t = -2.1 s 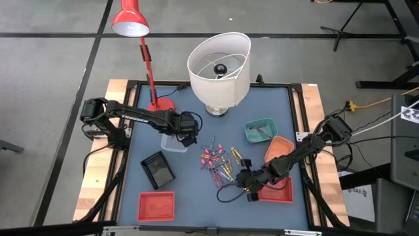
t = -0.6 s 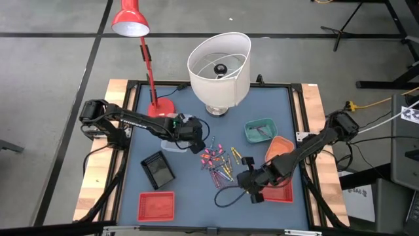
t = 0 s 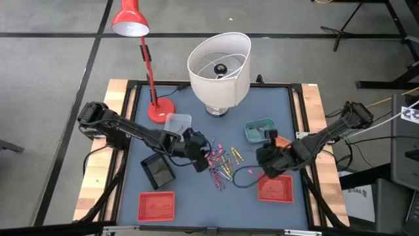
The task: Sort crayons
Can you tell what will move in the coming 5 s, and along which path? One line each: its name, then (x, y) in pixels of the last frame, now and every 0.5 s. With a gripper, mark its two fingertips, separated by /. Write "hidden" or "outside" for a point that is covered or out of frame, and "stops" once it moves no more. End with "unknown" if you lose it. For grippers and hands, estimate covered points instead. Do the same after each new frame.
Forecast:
robot's left gripper: (208, 147)/(210, 151) (209, 160)/(210, 164) (210, 172)/(212, 176) (207, 170)/(209, 175) (204, 167)/(206, 171) (202, 163)/(205, 167) (202, 163)/(204, 167) (198, 161)/(200, 165) (197, 164)/(199, 168) (198, 166)/(198, 168) (199, 167)/(199, 168)
robot's right gripper: (260, 150)/(260, 149) (269, 135)/(269, 134) (268, 129)/(269, 127) (264, 132)/(265, 127) (263, 133)/(264, 128) stops

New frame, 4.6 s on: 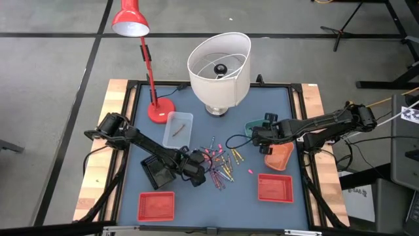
purple crayon: hidden hidden hidden hidden (219, 156) (222, 155) (226, 154) stops
robot's left gripper: (198, 167)/(198, 167) (199, 168)/(199, 168) (201, 170)/(201, 170) (212, 170)/(212, 170) (221, 166)/(221, 167) (224, 161)/(224, 161) (226, 154)/(226, 155) stops
robot's right gripper: (261, 135)/(262, 130) (261, 135)/(262, 130) (261, 135)/(262, 130) (248, 153)/(248, 148) (235, 158)/(234, 153) (234, 161)/(232, 156) (231, 159)/(229, 154) (230, 157)/(229, 151) (231, 155)/(231, 150) (229, 154)/(228, 148) (228, 153)/(227, 148)

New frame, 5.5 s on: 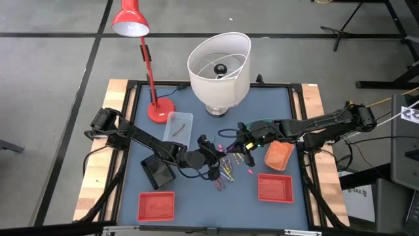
robot's left gripper: (226, 154)/(226, 154) (226, 154)/(226, 156) (225, 153)/(226, 157) (224, 153)/(226, 157) (224, 153)/(226, 157) (225, 153)/(226, 157) (218, 169)/(218, 173) stops
robot's right gripper: (227, 150)/(227, 150) (228, 151)/(228, 150) (242, 144)/(242, 144) (249, 139)/(249, 138) (258, 130)/(258, 128) (261, 131)/(261, 126) (255, 136)/(256, 131) (246, 144)/(246, 139) (237, 148)/(237, 143) stops

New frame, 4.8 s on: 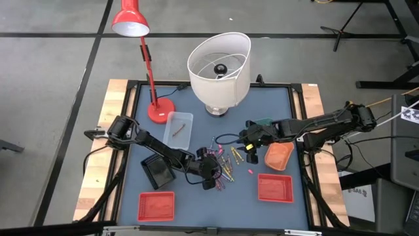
robot's left gripper: (217, 167)/(218, 171) (218, 168)/(218, 169) (218, 168)/(218, 169) (219, 170)/(219, 170) (209, 170)/(209, 170) (177, 171)/(177, 171) (151, 166)/(151, 167) (152, 165)/(151, 168) (173, 165)/(173, 169) (180, 168)/(180, 172) (181, 168)/(181, 172)
robot's right gripper: (237, 149)/(237, 143) (237, 149)/(237, 143) (237, 149)/(237, 143) (237, 149)/(237, 143) (237, 149)/(237, 143) (238, 149)/(238, 144) (232, 148)/(233, 143) (227, 150)/(228, 145) (218, 160)/(217, 155) stops

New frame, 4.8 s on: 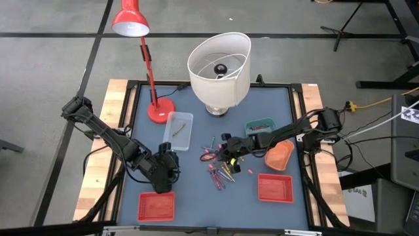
blue crayon: hidden hidden hidden hidden hidden hidden hidden (205, 157) (198, 157) (191, 157) (191, 157)
robot's left gripper: (181, 168)/(181, 172) (181, 168)/(181, 172) (181, 168)/(181, 172) (181, 168)/(181, 172) (181, 169)/(181, 173) (181, 169)/(181, 173) (181, 169)/(181, 173) (182, 167)/(182, 171) (184, 162)/(185, 165) (188, 156)/(189, 160) (193, 156)/(194, 160)
robot's right gripper: (218, 160)/(217, 155) (218, 161)/(217, 156) (220, 159)/(219, 155) (221, 160)/(220, 155) (221, 160)/(220, 155) (220, 158)/(220, 157) (219, 158)/(219, 157) (209, 157)/(209, 156) (197, 157)/(197, 156) (194, 157)/(193, 156) (194, 157)/(194, 156)

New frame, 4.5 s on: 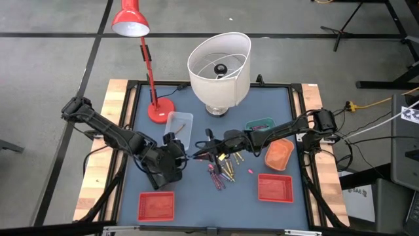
robot's left gripper: (188, 156)/(189, 160) (193, 156)/(194, 160) (193, 157)/(193, 158) (193, 157)/(193, 157) (190, 165)/(190, 166) (167, 178)/(167, 178) (153, 172)/(153, 174) (159, 166)/(160, 170) stops
robot's right gripper: (194, 157)/(193, 156) (194, 157)/(194, 156) (194, 158)/(194, 156) (194, 158)/(194, 156) (199, 163)/(198, 156) (205, 164)/(204, 157) (204, 152)/(204, 145) (209, 148)/(210, 142) (212, 149)/(213, 143) (215, 150)/(216, 145) (213, 152)/(214, 147)

